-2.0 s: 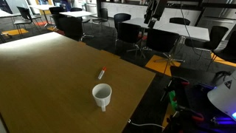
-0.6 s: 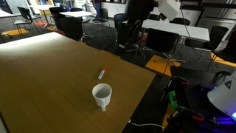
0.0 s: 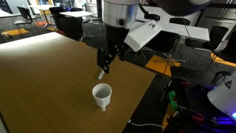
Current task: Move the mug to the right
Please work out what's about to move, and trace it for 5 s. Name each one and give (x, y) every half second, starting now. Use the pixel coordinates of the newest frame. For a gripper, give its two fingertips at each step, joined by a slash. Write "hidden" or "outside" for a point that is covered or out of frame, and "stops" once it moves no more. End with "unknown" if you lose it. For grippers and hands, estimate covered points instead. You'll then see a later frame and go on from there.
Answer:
white mug: (102, 96) (102, 96) (102, 96) (102, 96) (102, 96) (102, 96) (102, 96) (102, 96) (102, 95) (101, 94) (104, 88)
gripper: (120, 60)/(106, 71) (117, 64)/(104, 75) (119, 65)/(106, 75) (120, 73)/(108, 84) (117, 79)/(105, 89) (117, 82)/(106, 92) (116, 83)/(104, 92) (112, 87)/(104, 93) (107, 90)/(106, 91) (107, 89)/(106, 90) (109, 84)/(108, 85)

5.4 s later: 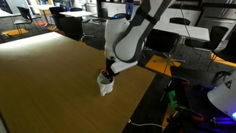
white mug: (106, 83) (116, 76) (123, 71) (126, 68) (125, 66) (123, 66) stops
gripper: (112, 80)/(111, 81) (121, 74)/(120, 74) (129, 69)/(128, 69) (132, 65)/(131, 66) (130, 63)/(129, 64) (128, 63)/(127, 64) (127, 64)/(126, 64) (128, 64)/(125, 65) (128, 61)/(122, 64) (132, 59)/(126, 61) (141, 52)/(133, 56)

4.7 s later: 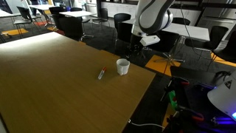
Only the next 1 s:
gripper: (135, 57)/(128, 60) (143, 50)/(137, 55) (147, 44)/(145, 49)

